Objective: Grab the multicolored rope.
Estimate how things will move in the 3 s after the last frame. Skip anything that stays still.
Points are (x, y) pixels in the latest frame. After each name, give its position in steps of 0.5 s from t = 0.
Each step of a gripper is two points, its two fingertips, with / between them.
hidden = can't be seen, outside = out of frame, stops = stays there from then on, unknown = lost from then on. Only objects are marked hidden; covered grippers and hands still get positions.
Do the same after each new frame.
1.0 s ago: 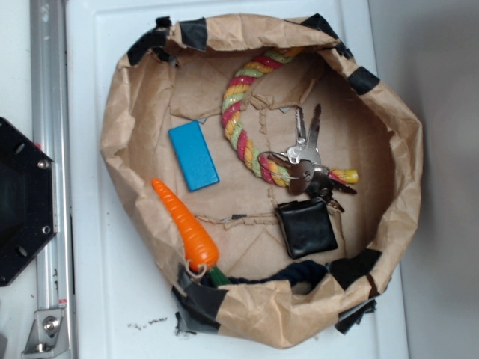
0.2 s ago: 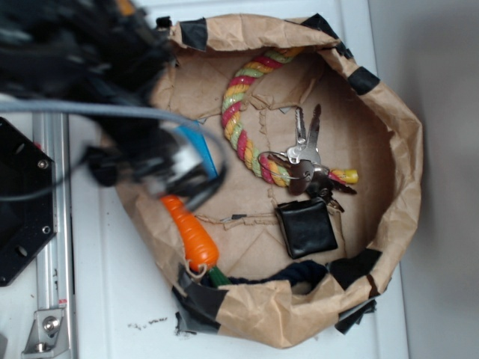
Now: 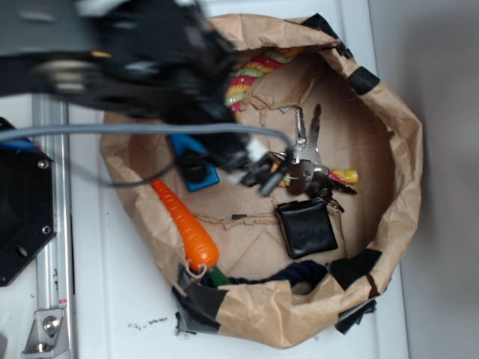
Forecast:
multicolored rope: (258, 121) (258, 121) (258, 121) (265, 128) (271, 135) (279, 144) (288, 156)
bunch of metal keys: (308, 165) (308, 165) (308, 165) (309, 166) (310, 168) (311, 170) (313, 174)
black robot gripper: (228, 165)/(253, 135) (238, 95)/(272, 103) (234, 66)/(268, 86) (249, 79)/(275, 96) (264, 92)/(282, 107) (269, 112)/(282, 127) (269, 137)/(278, 153)

